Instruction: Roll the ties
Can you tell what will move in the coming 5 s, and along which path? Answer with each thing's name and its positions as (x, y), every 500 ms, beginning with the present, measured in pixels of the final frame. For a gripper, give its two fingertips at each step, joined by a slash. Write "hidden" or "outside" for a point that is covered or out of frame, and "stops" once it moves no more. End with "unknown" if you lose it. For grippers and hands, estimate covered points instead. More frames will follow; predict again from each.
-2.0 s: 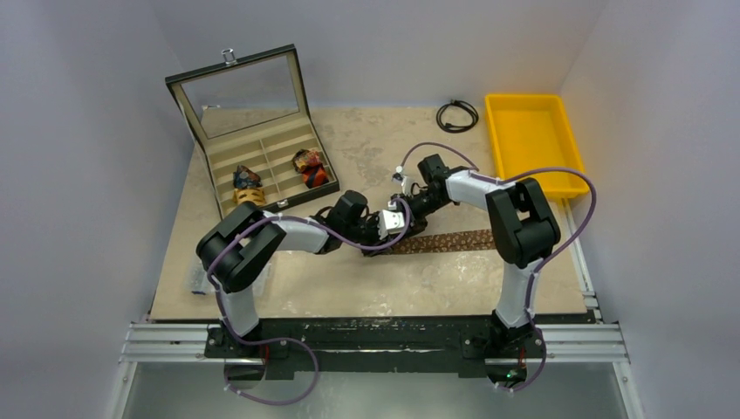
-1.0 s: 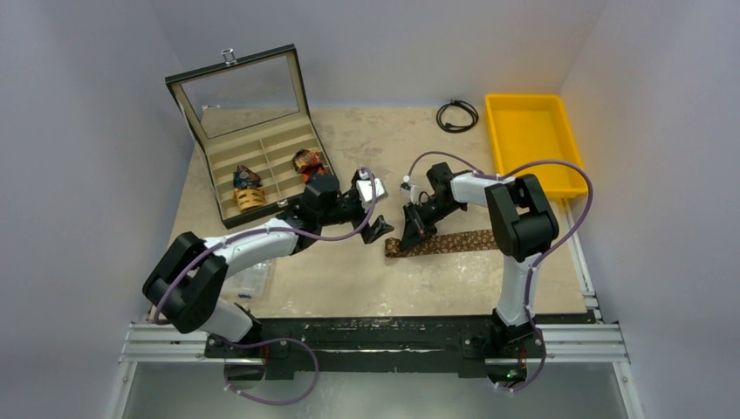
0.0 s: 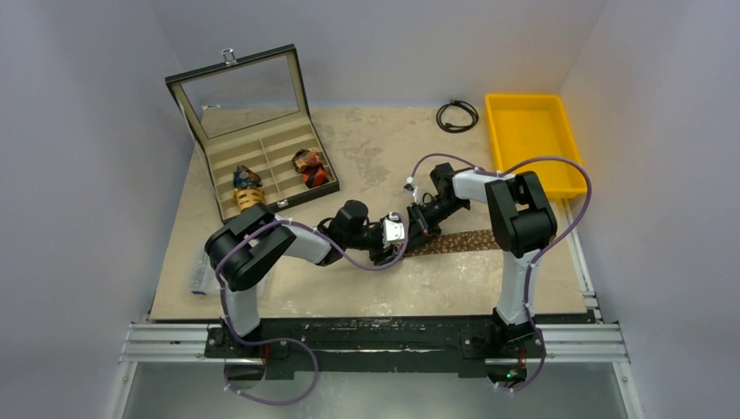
robot's right gripper: (406, 251)/(406, 251) (402, 244)/(408, 245) (399, 239)/(404, 240) (402, 241)/(402, 241) (411, 246)/(411, 246) (411, 248)/(411, 248) (408, 238)/(413, 238) (413, 240)/(417, 240) (406, 230)/(415, 230) (403, 239)/(405, 239) (410, 242)/(410, 242)

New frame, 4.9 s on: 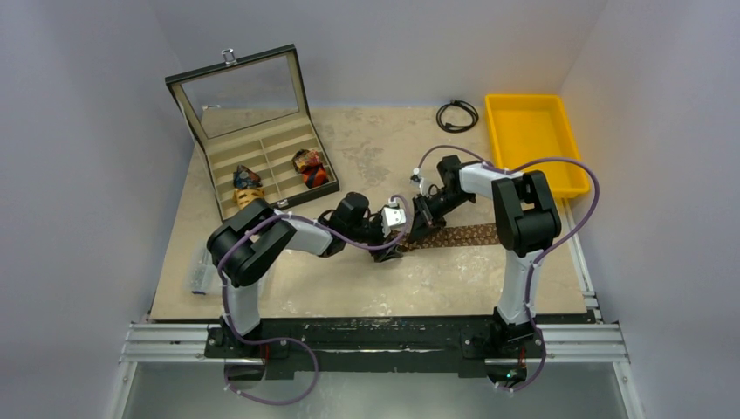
robot's left gripper: (398, 236)/(402, 254) (400, 226)/(406, 254) (407, 235)/(409, 249) (407, 238)/(408, 246) (396, 237)/(400, 256) (399, 236)/(403, 250) (414, 231)/(417, 241) (415, 236)/(417, 245) (410, 238)/(412, 246) stops
robot's right gripper: (410, 242)/(410, 242) (413, 243)/(413, 243) (408, 236)/(408, 236) (408, 234)/(408, 234) (415, 240)/(415, 240) (415, 240)/(415, 240) (414, 240)/(414, 240) (414, 240)/(414, 240) (418, 234)/(422, 234) (411, 231)/(417, 232) (412, 236)/(412, 236)

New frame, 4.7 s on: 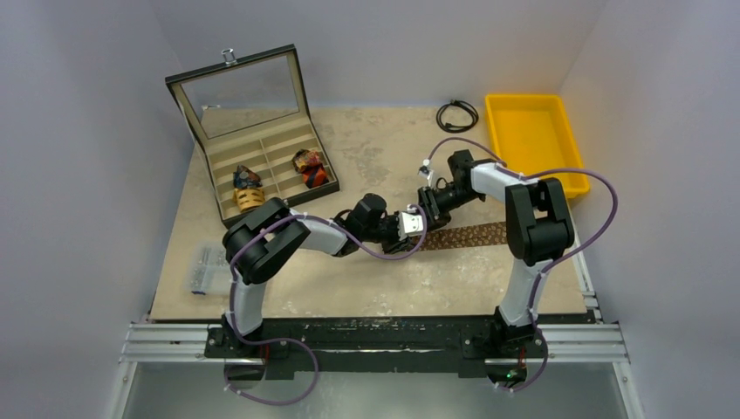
robot's right gripper: (410, 234)/(413, 235) (411, 236)/(414, 237) (412, 239)/(412, 239) (422, 245)/(422, 245) (424, 247)/(424, 247) (421, 243)/(421, 243) (408, 236)/(412, 237) (404, 229)/(411, 229) (406, 237)/(406, 237) (415, 240)/(415, 240) (419, 241)/(419, 241)

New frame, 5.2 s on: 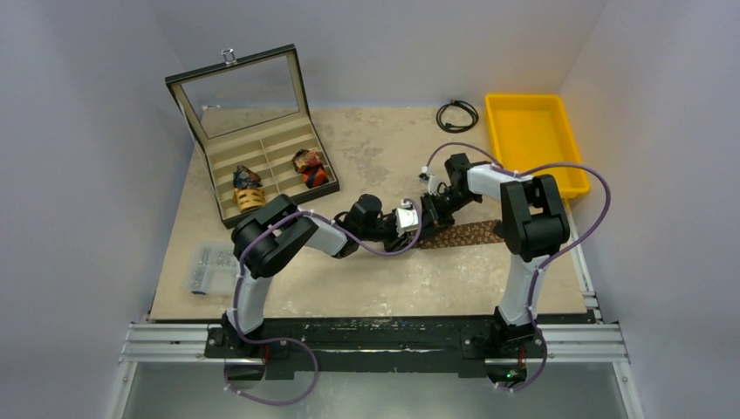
brown patterned tie: (457, 235) (454, 235) (453, 235) (455, 235) (456, 238) (447, 243) stops

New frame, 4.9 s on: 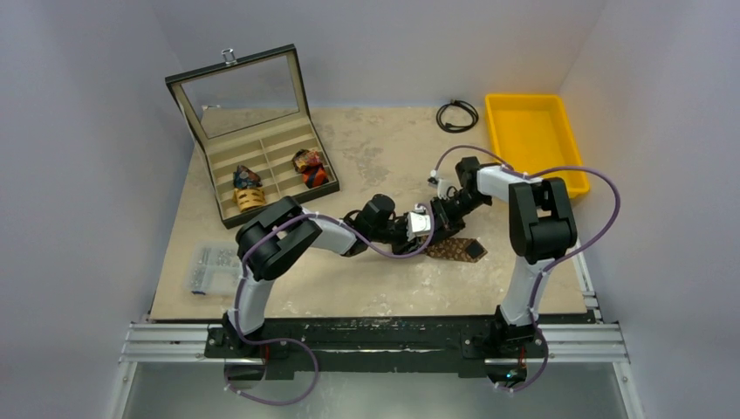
brown patterned tie: (447, 248) (443, 248) (437, 248) (432, 244) (429, 244) (425, 244) (424, 243) (424, 242) (424, 242) (429, 245) (433, 245)
robot's left gripper: (423, 242)/(424, 252) (416, 243)/(418, 261) (414, 244)/(416, 253) (406, 242)/(408, 250) (406, 241)/(409, 250) (400, 240)/(401, 248) (396, 240)/(397, 249) (398, 241)/(399, 250) (399, 241)/(400, 250) (402, 240)/(405, 255) (414, 238)/(417, 254)
robot's right gripper: (430, 244)/(430, 244) (427, 249)/(427, 249) (418, 248)/(418, 248) (418, 230)/(426, 229) (435, 244)/(435, 244) (434, 244)/(434, 244) (430, 237)/(432, 238) (412, 221)/(421, 222) (405, 235)/(406, 235) (416, 242)/(416, 242) (424, 244)/(424, 244)

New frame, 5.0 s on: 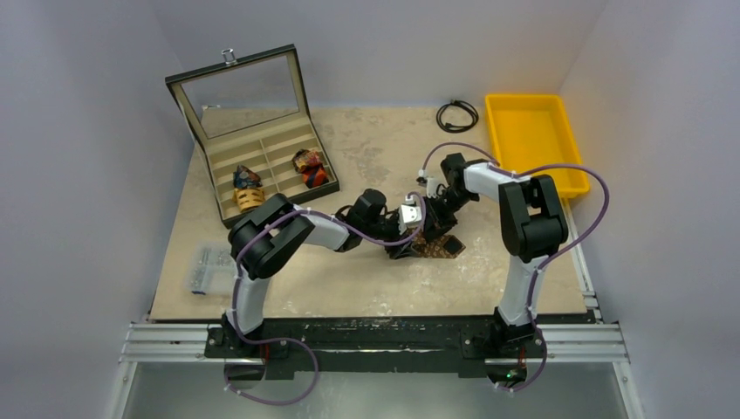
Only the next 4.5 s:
brown patterned tie: (434, 245) (430, 244) (423, 245) stops
robot's left gripper: (415, 238)/(418, 254) (414, 241)/(416, 249) (406, 241)/(409, 249) (406, 240)/(409, 247) (403, 237)/(405, 245) (403, 239)/(405, 248) (403, 239)/(405, 248) (404, 240)/(406, 248) (408, 237)/(412, 252) (412, 238)/(415, 246)
robot's right gripper: (424, 244)/(424, 244) (420, 241)/(420, 241) (433, 226)/(434, 226) (430, 248)/(430, 248) (429, 241)/(429, 241) (421, 228)/(428, 229) (411, 233)/(419, 235) (412, 237)/(412, 237) (420, 240)/(420, 240) (422, 240)/(425, 241)

